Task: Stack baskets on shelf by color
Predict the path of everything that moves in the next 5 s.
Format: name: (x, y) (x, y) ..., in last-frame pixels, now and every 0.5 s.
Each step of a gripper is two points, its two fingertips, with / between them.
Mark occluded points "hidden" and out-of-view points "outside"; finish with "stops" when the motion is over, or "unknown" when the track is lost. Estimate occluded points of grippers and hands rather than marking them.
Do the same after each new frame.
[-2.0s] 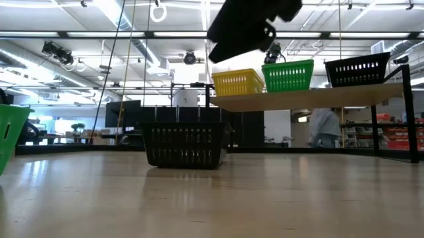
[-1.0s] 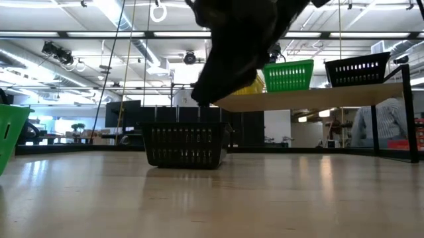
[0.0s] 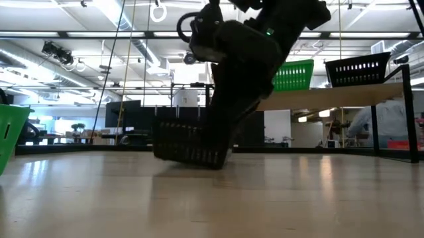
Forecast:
black plastic basket: (192, 143) (210, 140) (240, 65) (279, 47) (317, 29) (349, 20) (352, 45) (354, 48) (360, 59) (360, 66) (360, 67)
robot's right gripper: (202, 140)/(207, 141) (226, 142)/(226, 142) (255, 47)/(255, 47) outside outside outside (361, 26)/(361, 26) (361, 32)/(361, 32) (370, 47)/(370, 47) (369, 40)/(369, 44) (371, 32)/(371, 39)

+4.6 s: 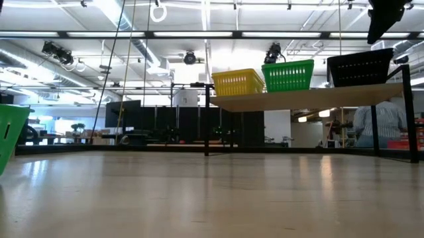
robot's right gripper: (370, 40)/(370, 44) (362, 23)/(362, 31) outside outside outside outside outside outside outside outside outside

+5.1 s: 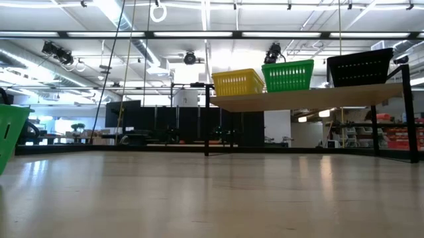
green plastic basket: (7, 138) (7, 138) (7, 138) (23, 138) (42, 139) (193, 109) (251, 134) (257, 144) (257, 144) (257, 144) (258, 136)
robot's left gripper: outside outside outside outside outside (232, 111)/(232, 110) (287, 72)/(290, 66) (227, 51)/(229, 34) outside outside outside
robot's right gripper: outside outside outside outside outside outside outside outside outside/(281, 25) (245, 99)/(256, 117) (260, 140)/(261, 144)

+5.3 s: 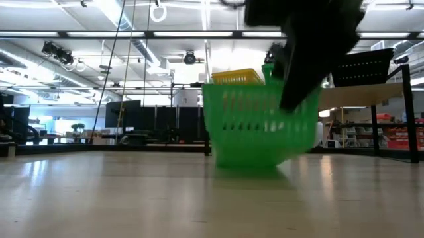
green plastic basket: (260, 124) (266, 10) (285, 10) (295, 30) (292, 50) (289, 61) (288, 67) (288, 71) stops
robot's right gripper: (280, 119)/(279, 120) outside outside (301, 21)/(301, 21) (299, 38)/(299, 38) (294, 51)/(294, 52) (295, 49)/(295, 51) (303, 24)/(304, 32) outside/(319, 10) outside outside

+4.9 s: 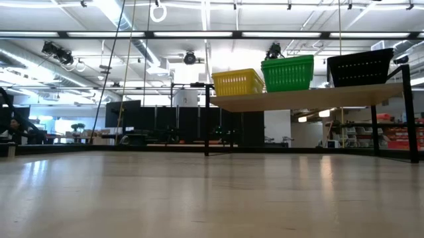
yellow plastic basket: hidden (32, 130) (77, 91) (172, 24) (220, 19) (227, 36) (228, 45) (229, 55) (232, 63) (235, 72) (238, 79)
robot's left gripper: outside outside (57, 160)/(56, 160) (198, 36)/(198, 36) (237, 27)/(236, 27) (241, 44)/(241, 44) (249, 58)/(248, 58) (249, 58)/(249, 59) (248, 59)/(247, 60) (250, 57)/(249, 58) (244, 38)/(245, 37)
robot's right gripper: outside outside outside outside outside outside/(368, 9) (357, 3)/(357, 16) (357, 4)/(358, 17) (357, 4)/(358, 17) (357, 4)/(358, 17) outside/(348, 12)

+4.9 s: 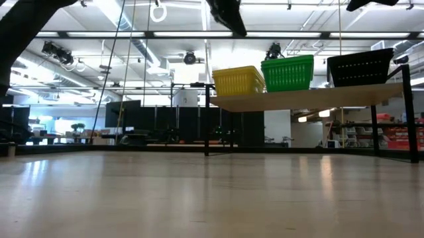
robot's left gripper: (245, 41)/(245, 40) (232, 12)/(233, 10) (229, 6)/(230, 5) (226, 12)/(227, 11) (224, 14)/(225, 12) (224, 13)/(225, 12) outside outside outside outside outside
robot's right gripper: outside/(349, 12) (358, 19)/(359, 27) (351, 30)/(351, 35) (307, 44)/(309, 47) (294, 57)/(297, 57) (286, 55)/(291, 56) outside/(285, 2) outside outside outside outside

